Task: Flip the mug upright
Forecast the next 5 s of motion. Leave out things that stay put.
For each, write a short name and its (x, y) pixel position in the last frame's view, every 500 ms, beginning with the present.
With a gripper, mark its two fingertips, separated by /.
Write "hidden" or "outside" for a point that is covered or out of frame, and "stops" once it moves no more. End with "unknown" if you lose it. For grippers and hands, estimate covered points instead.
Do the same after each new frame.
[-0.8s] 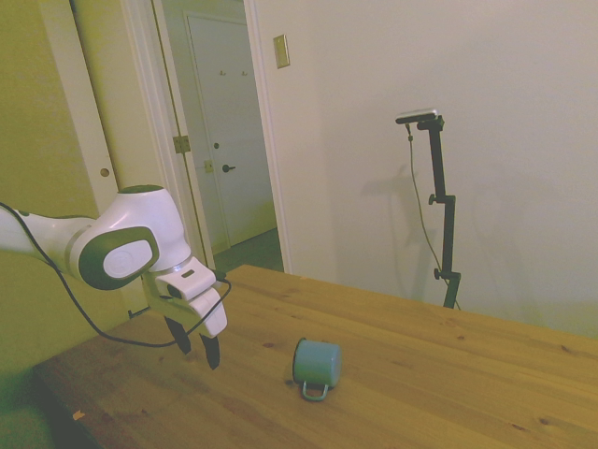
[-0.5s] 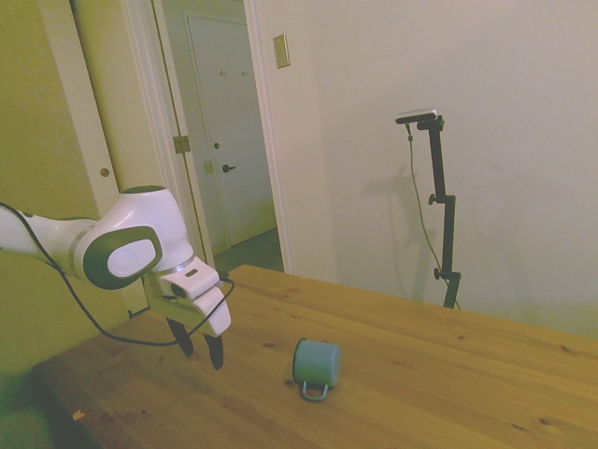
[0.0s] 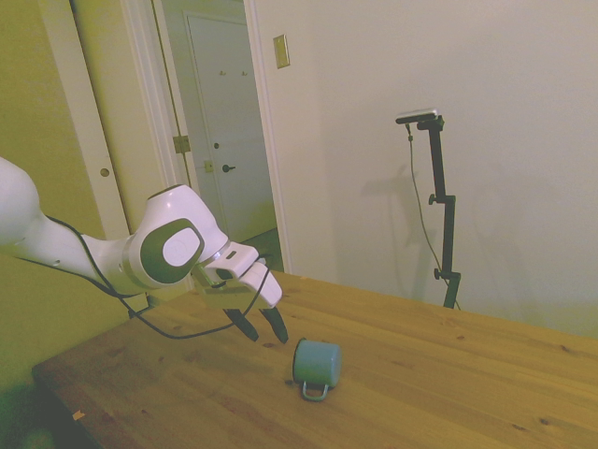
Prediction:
blue enamel mug: (316, 367) (316, 367) (316, 367) (316, 367) (316, 367) (319, 366) (323, 368) (324, 363) (317, 319) (300, 331) (259, 330)
gripper: (284, 339)/(257, 337) (299, 334)/(275, 345) (307, 331)/(291, 348) (319, 329)/(308, 350) (332, 332)/(322, 352) (332, 337)/(324, 354) (329, 345)/(326, 352) (329, 345)/(328, 346) (324, 299)/(324, 299) (312, 329)/(312, 329) (271, 329)/(271, 329)

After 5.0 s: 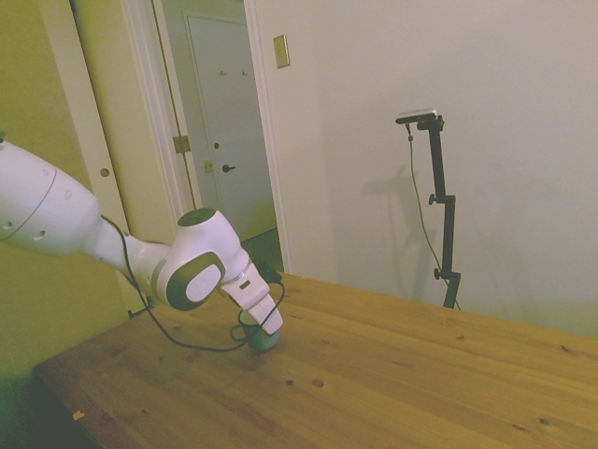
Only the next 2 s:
blue enamel mug: (259, 330) (278, 335) (278, 337) stops
gripper: (271, 329)/(271, 329) (293, 338)/(293, 338) (292, 342)/(292, 342) (294, 337)/(289, 333) (264, 319)/(248, 308)

